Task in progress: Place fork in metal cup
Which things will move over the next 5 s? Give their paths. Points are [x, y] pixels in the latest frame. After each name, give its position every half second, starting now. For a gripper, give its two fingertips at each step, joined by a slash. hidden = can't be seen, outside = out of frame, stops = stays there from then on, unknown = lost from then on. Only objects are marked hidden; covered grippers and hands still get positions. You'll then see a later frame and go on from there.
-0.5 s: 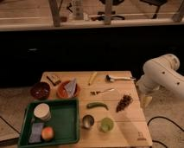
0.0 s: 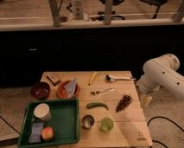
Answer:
robot's right gripper: [144, 108]/[138, 87] [144, 108]/[138, 87] [143, 107]/[138, 86] [138, 105]/[133, 85] [132, 103]/[127, 84] [126, 101]/[121, 83] [122, 100]/[117, 83] [118, 100]/[112, 83] [114, 100]/[108, 84] [111, 100]/[105, 85] [108, 101]/[102, 86]

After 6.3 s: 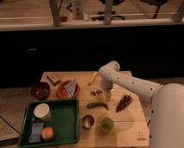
robot's right gripper: [108, 102]/[101, 87] [108, 102]/[101, 88] [108, 102]/[102, 88] [108, 101]/[103, 89] [109, 101]/[104, 89] [110, 102]/[103, 88] [108, 101]/[100, 87] [106, 102]/[99, 89] [103, 99]/[100, 93] [102, 96]/[102, 95] [102, 96]/[102, 95]

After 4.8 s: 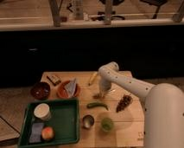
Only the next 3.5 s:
robot's right gripper: [102, 96]/[101, 95] [102, 95]/[102, 94] [102, 94]/[102, 94] [103, 94]/[102, 93] [105, 92]/[104, 91] [106, 92]/[105, 91] [105, 94]/[104, 92] [103, 96]/[103, 95]

